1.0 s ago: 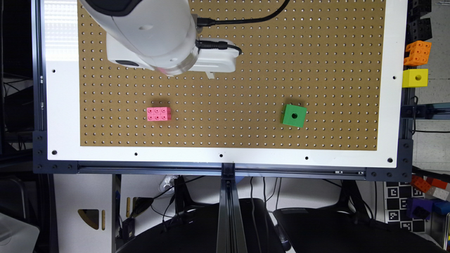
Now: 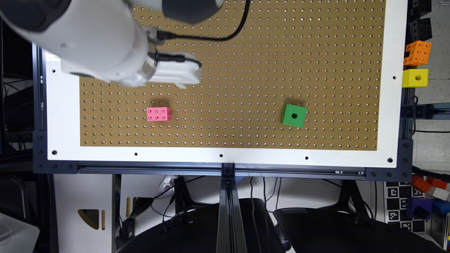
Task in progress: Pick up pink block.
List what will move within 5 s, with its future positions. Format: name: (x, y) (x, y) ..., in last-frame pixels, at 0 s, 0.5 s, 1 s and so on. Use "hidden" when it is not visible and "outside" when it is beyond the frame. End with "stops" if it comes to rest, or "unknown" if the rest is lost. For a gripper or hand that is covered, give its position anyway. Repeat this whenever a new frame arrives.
gripper: (161, 83) (156, 93) (144, 100) (142, 102) (149, 104) (151, 106) (154, 112) (159, 113) (161, 115) (161, 116) (157, 117)

